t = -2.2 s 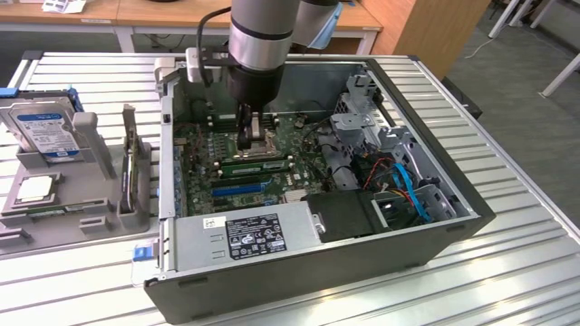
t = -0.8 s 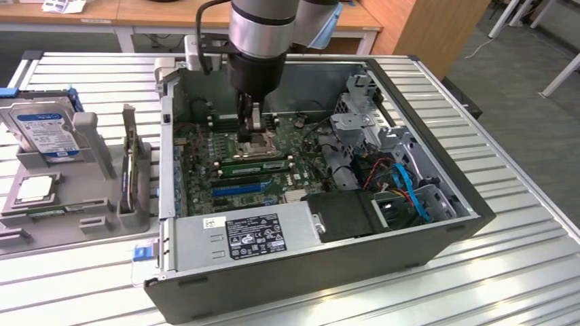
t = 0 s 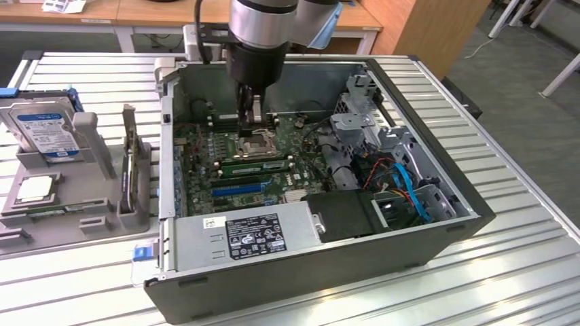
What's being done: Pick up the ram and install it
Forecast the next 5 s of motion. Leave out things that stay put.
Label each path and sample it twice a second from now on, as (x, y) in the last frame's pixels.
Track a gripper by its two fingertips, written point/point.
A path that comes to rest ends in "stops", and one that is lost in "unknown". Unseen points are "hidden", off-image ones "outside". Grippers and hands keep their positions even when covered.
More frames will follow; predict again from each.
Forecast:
black two-finger gripper: (246, 137)/(245, 134) (246, 133)/(245, 131) (246, 129)/(246, 127) (246, 129)/(246, 126) (248, 129)/(247, 126) (251, 129)/(250, 126) (256, 129)/(255, 126) (261, 128)/(260, 125) (265, 128)/(264, 125) (268, 128)/(267, 125) (271, 128)/(270, 125)

